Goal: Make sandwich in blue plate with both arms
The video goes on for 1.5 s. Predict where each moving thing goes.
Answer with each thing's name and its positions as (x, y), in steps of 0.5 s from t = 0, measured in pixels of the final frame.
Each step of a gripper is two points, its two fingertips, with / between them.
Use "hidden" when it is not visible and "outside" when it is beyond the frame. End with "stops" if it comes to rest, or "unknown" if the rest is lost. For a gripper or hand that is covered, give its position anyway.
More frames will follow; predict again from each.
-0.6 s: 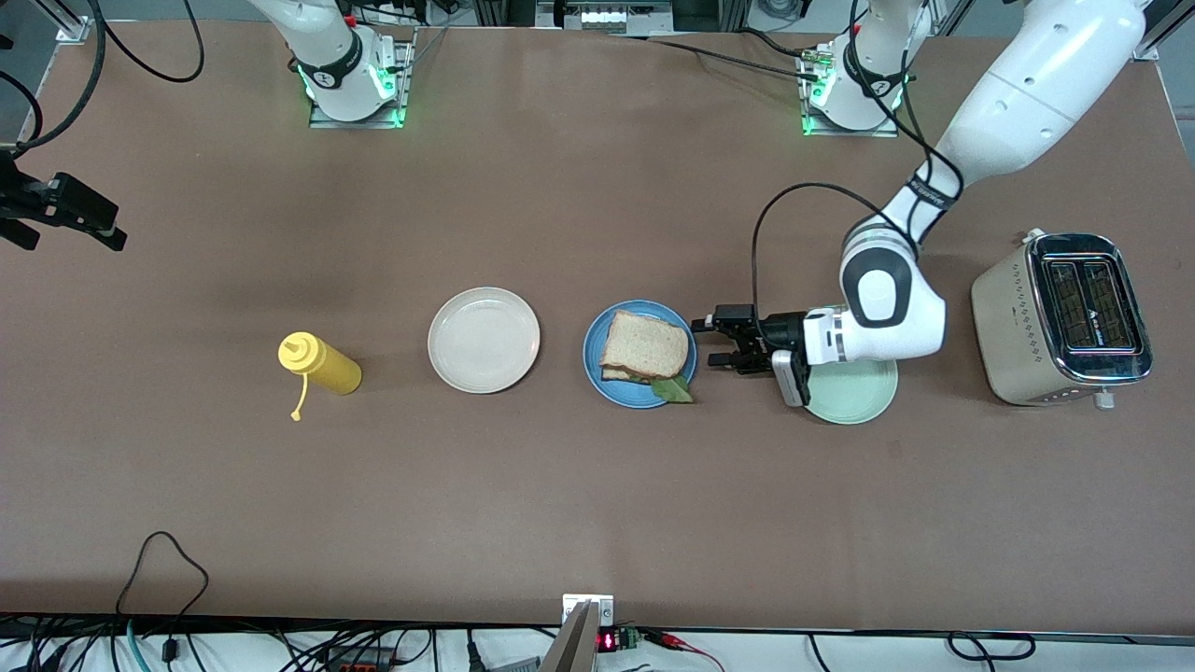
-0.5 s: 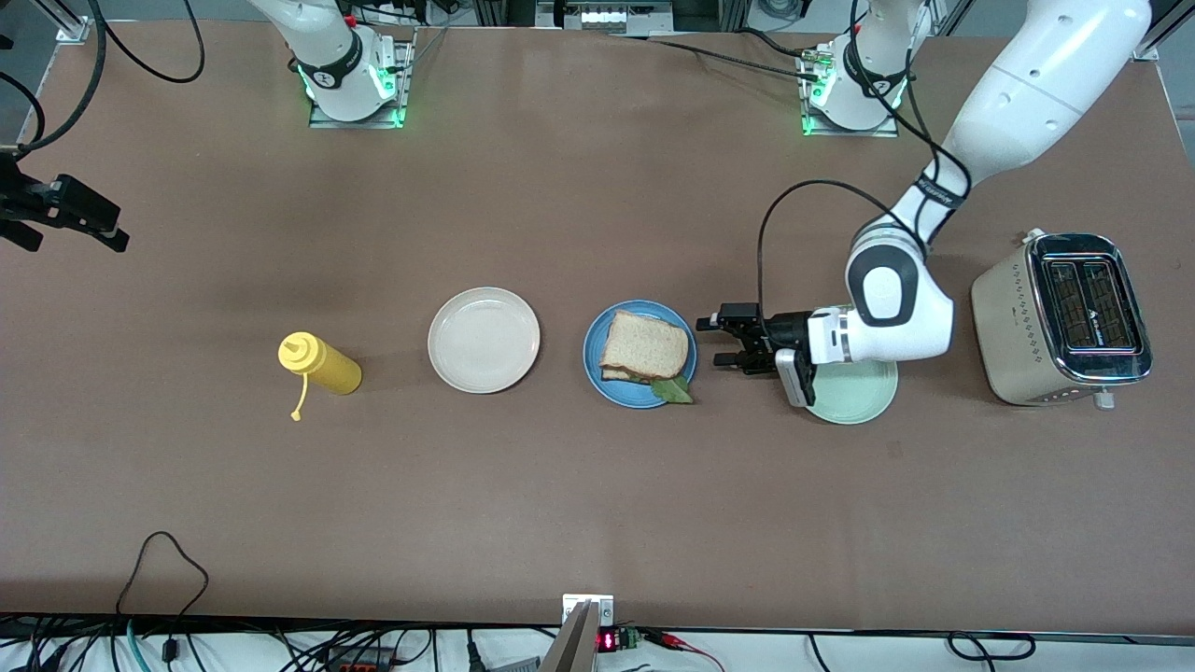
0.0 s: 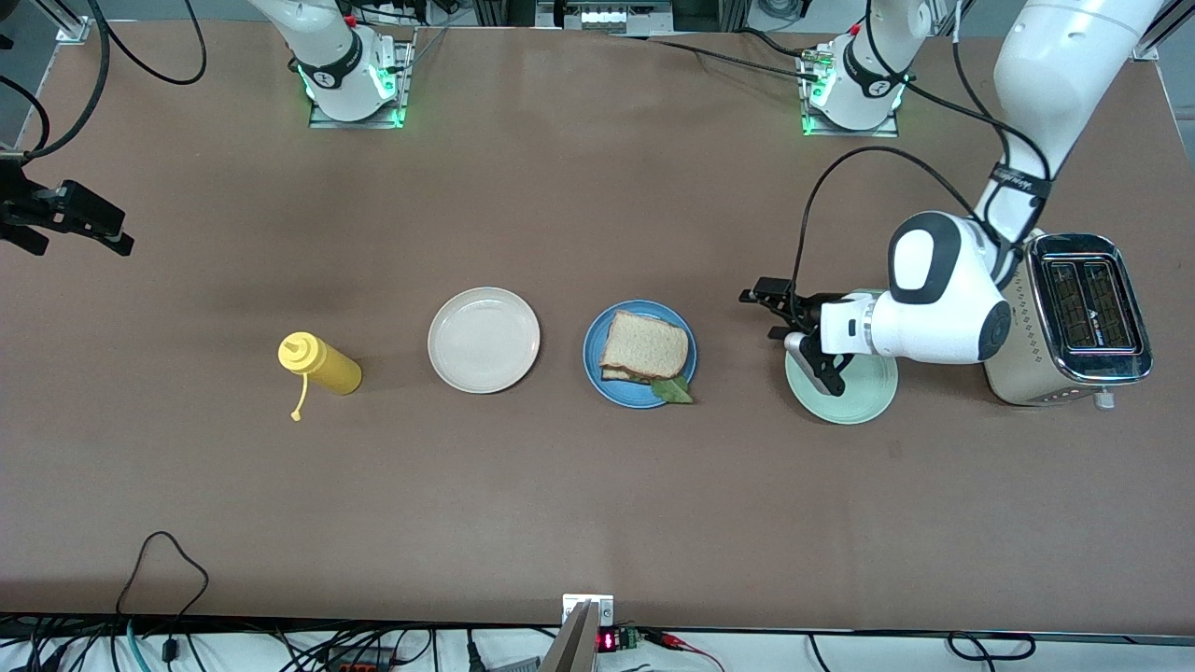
robot's left gripper: (746, 295)/(773, 327) (808, 279)/(848, 310) (887, 261)/(941, 297) (963, 245)/(1035, 266)

